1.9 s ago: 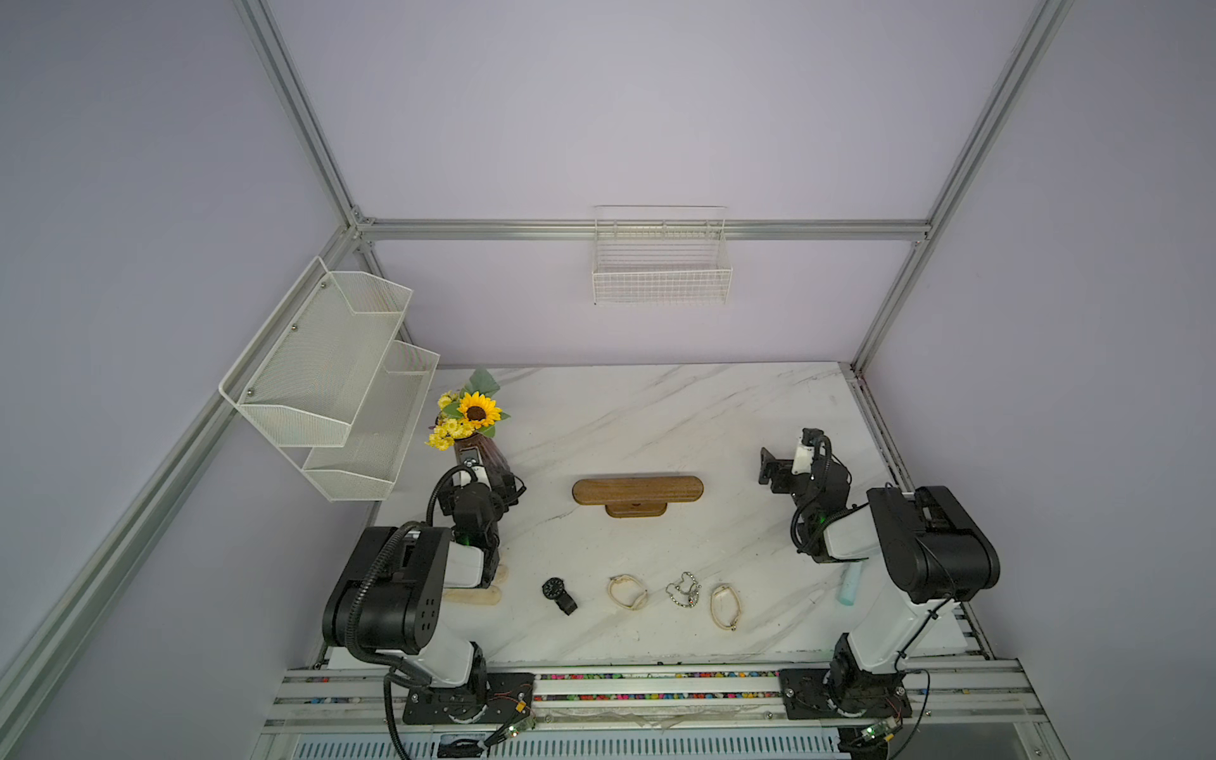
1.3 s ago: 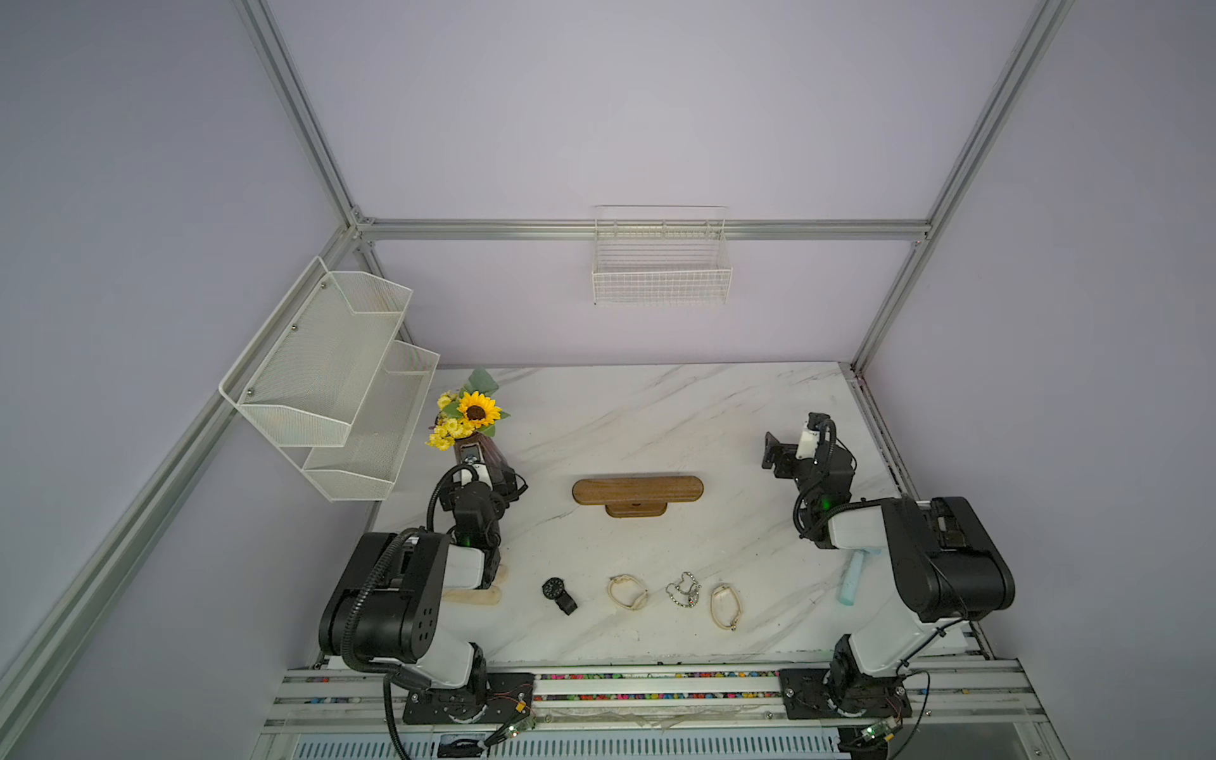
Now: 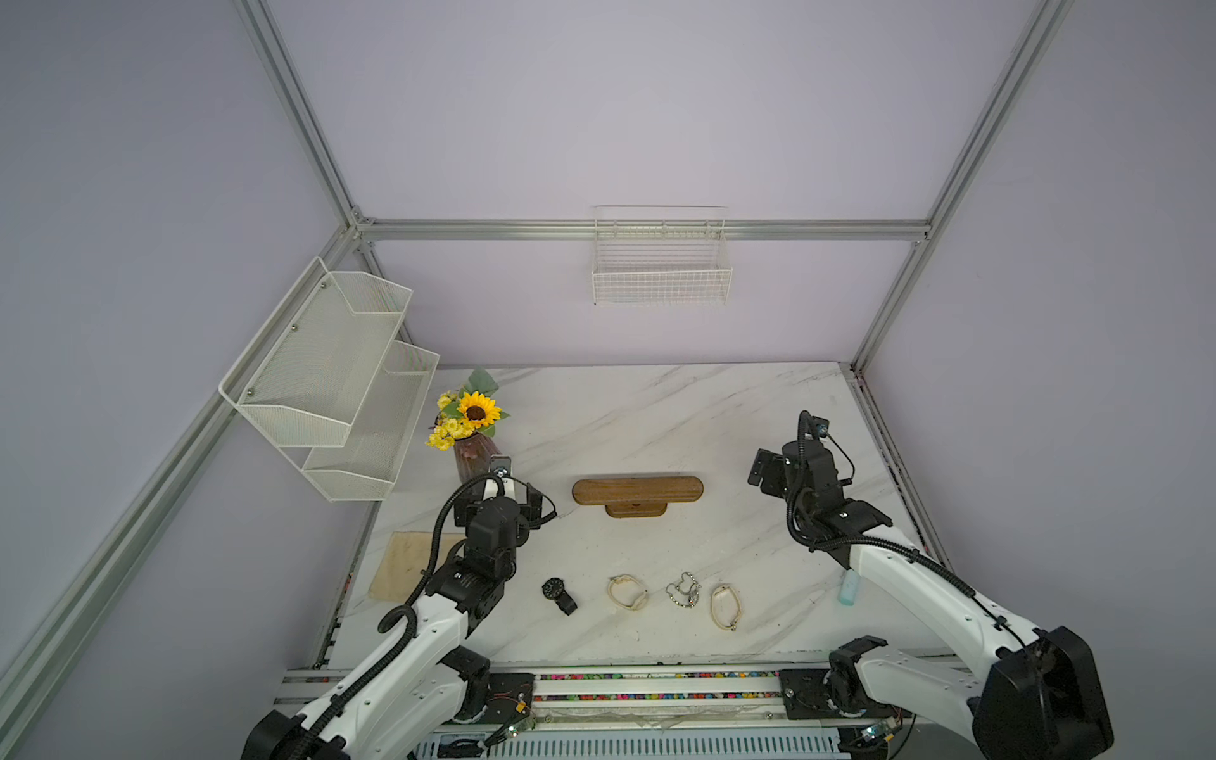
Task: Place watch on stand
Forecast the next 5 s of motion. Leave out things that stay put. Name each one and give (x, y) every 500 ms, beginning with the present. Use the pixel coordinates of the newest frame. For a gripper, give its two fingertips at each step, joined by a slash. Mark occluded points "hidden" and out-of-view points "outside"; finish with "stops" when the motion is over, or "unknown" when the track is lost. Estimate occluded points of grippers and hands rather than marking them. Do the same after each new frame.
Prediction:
beige wristwatch: (724, 606) (724, 606) (724, 606) (724, 606) (724, 606) (724, 606) (723, 606) (719, 606) (711, 602) hidden (671, 448)
robot's left gripper: (474, 484)/(527, 485) (504, 501)/(555, 501) (548, 521)/(597, 527) (543, 491)/(593, 492) (565, 484)/(612, 486) (570, 486)/(615, 485) (569, 486)/(614, 484) (571, 488)/(615, 486) (570, 488)/(615, 485) (580, 474)/(621, 472) (625, 454)/(651, 457)
robot's right gripper: (759, 454)/(808, 467) (717, 499)/(760, 501) (706, 525)/(736, 522) (715, 540)/(745, 536) (737, 586)/(752, 586) (730, 599)/(741, 600) (723, 593)/(738, 593) (719, 594)/(736, 595) (721, 595)/(724, 595) (710, 541)/(713, 540) (687, 450)/(689, 450)

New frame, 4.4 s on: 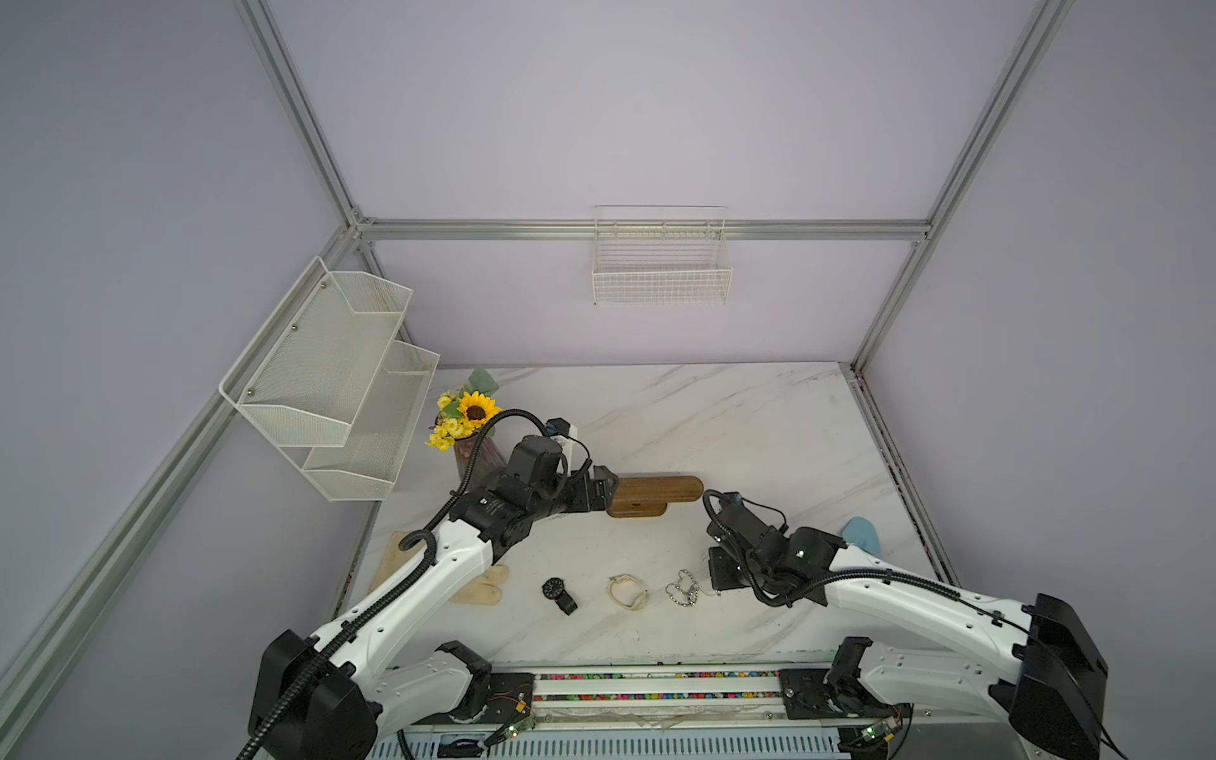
robot's left gripper: (574, 483)/(617, 480) (620, 456)/(647, 457) (642, 444)/(663, 448) (651, 441)/(664, 442) (651, 440)/(662, 442) (659, 443)/(665, 443) (664, 442)/(665, 443) (663, 440)/(663, 440) (657, 446)/(657, 446) (645, 439)/(645, 439) (663, 455)/(663, 456)
robot's right gripper: (717, 563)/(720, 563) (689, 466)/(692, 466) (661, 437)/(662, 436) (658, 438)/(659, 437) (655, 437)/(656, 436) (654, 433)/(655, 432) (655, 429)/(656, 428) (659, 429)/(666, 423) (672, 448)/(680, 441) (664, 459)/(668, 461) (665, 438)/(667, 452)

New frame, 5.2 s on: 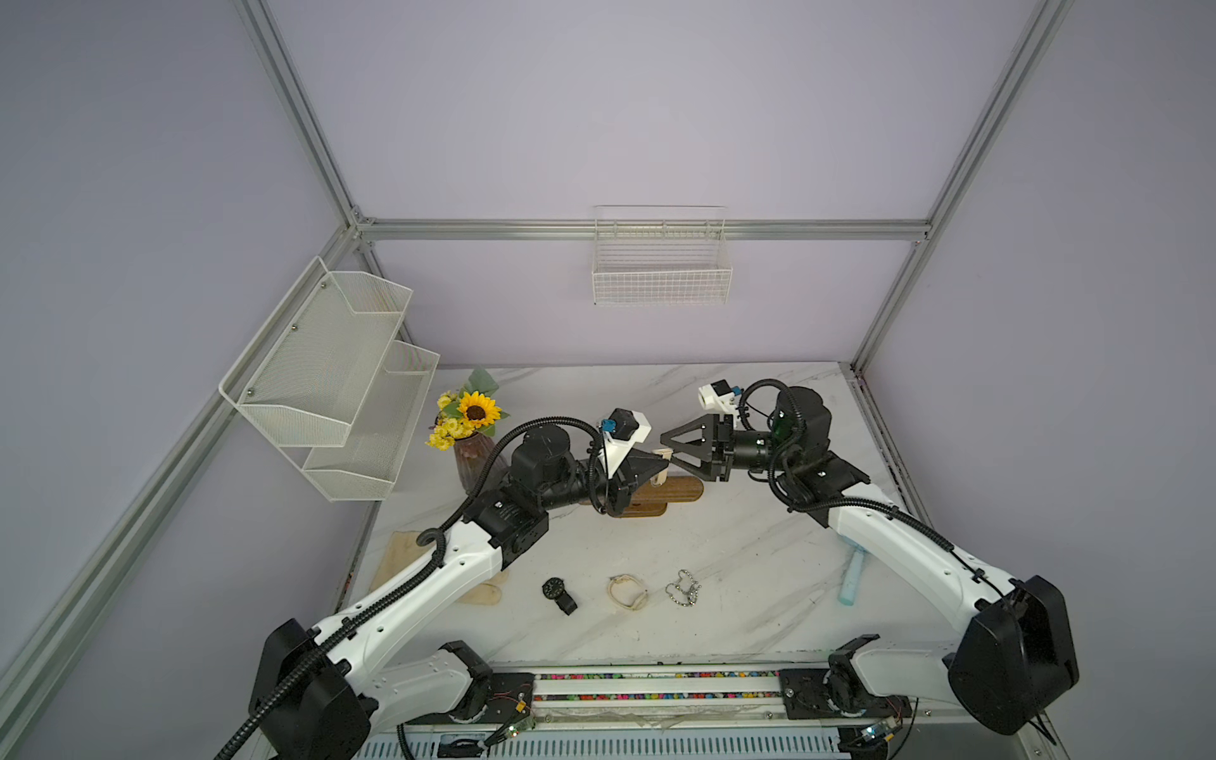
beige wristwatch: (659, 465) (661, 464) (661, 464) (678, 465) (695, 465) (707, 478) (718, 490) (701, 485) stops
robot's left gripper: (666, 461)/(667, 462) (669, 471)/(670, 472) (670, 472)/(670, 473) (665, 467)/(675, 485) (619, 446)/(641, 469) (611, 456)/(629, 463) (620, 454)/(637, 461) (621, 454)/(638, 461) (620, 454)/(637, 460) (584, 472)/(611, 475) (573, 481)/(601, 480)
robot's right gripper: (663, 438)/(664, 454) (661, 445)/(661, 455) (662, 449)/(662, 453) (665, 444)/(665, 447) (695, 454)/(695, 456) (722, 474)/(722, 476) (717, 480)/(717, 482) (693, 475)/(693, 478) stops

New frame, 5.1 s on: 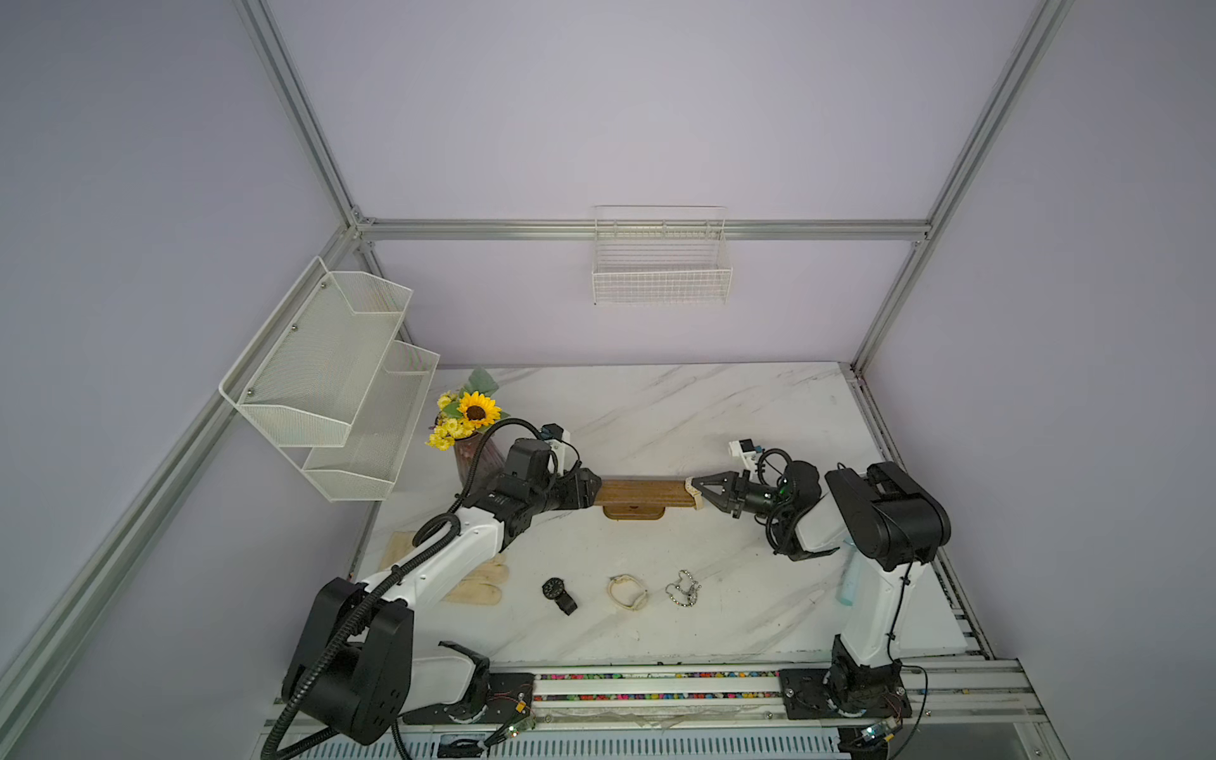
beige wristwatch: (693, 492) (693, 492) (688, 491) (681, 490) (674, 489) stops
robot's right gripper: (693, 484)/(693, 486) (693, 484)/(693, 486) (689, 483)/(689, 485) (677, 482)/(677, 484) (671, 480)/(671, 482) (667, 474)/(667, 478) (663, 479)/(666, 485) (667, 484)/(673, 491) (674, 488)/(683, 495) (681, 484)/(690, 490) (691, 497)/(699, 500)

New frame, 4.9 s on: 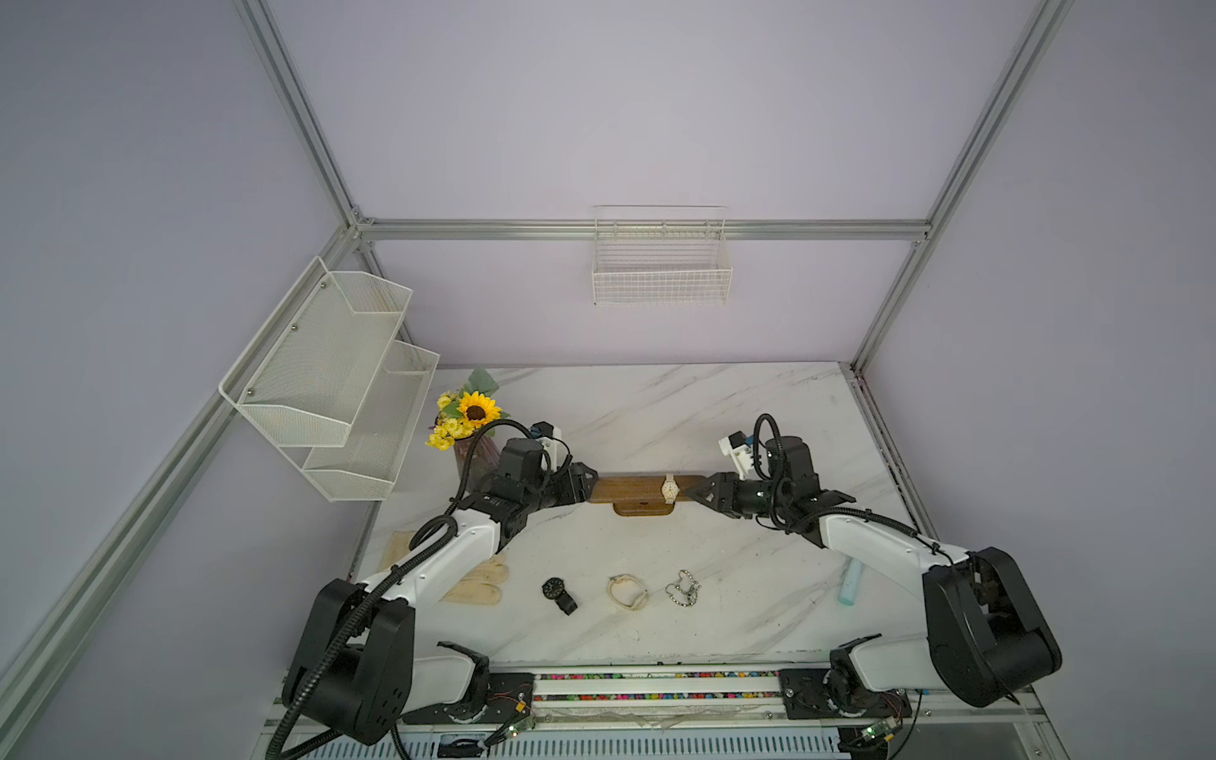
silver chain watch: (682, 589) (682, 589) (682, 589) (682, 589) (682, 589) (682, 589) (682, 589) (682, 583) (683, 557) (716, 541) (717, 548)
robot's left gripper: (569, 480)/(596, 476) (571, 477)/(596, 474) (574, 480)/(599, 477) (579, 482)/(604, 481) (581, 485)/(606, 484) (581, 486)/(606, 485) (582, 487)/(606, 486) (582, 488)/(606, 487) (601, 488)/(624, 490) (621, 493)/(643, 497) (651, 503)/(674, 516)
robot's right gripper: (688, 492)/(697, 496) (676, 538)/(683, 539) (668, 577)/(679, 576) (693, 591)/(705, 592) (693, 578)/(704, 579) (681, 579)/(693, 581) (679, 578)/(688, 579) (682, 577)/(685, 578) (681, 537)/(684, 537) (716, 522)/(720, 521) (709, 525)/(712, 524)

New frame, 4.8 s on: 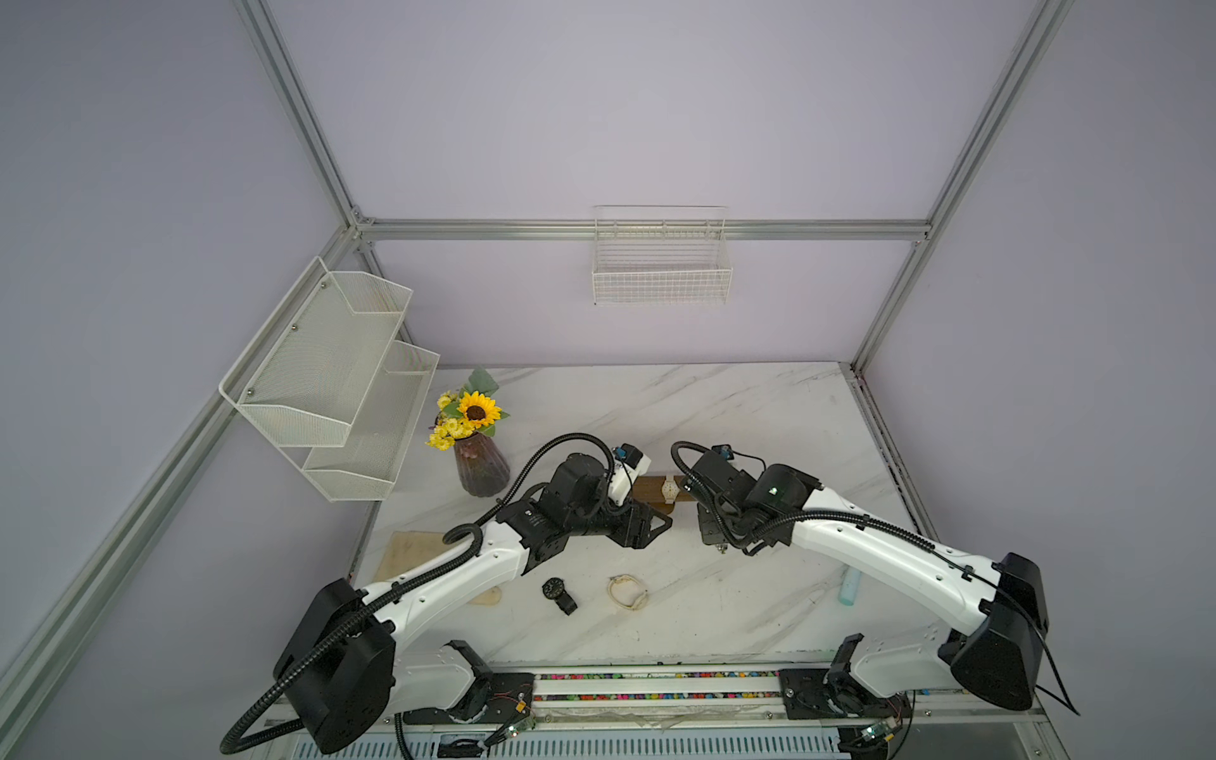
silver chain watch: (718, 541) (713, 562) (708, 582) (701, 590) stops
robot's left gripper: (646, 510)/(670, 522) (656, 496)/(679, 509) (650, 497)/(675, 511) (644, 510)/(669, 521) (643, 543)/(668, 552) (661, 585)/(690, 593) (677, 577)/(706, 582) (684, 582)/(708, 585) (691, 582)/(711, 584) (700, 581)/(709, 582) (702, 583)/(703, 583)
robot's right gripper: (720, 521)/(723, 521) (696, 532)/(699, 531) (713, 576)/(715, 576) (700, 575)/(709, 575) (725, 543)/(736, 546) (733, 550)/(745, 552) (734, 552)/(743, 554) (731, 573)/(736, 574) stops

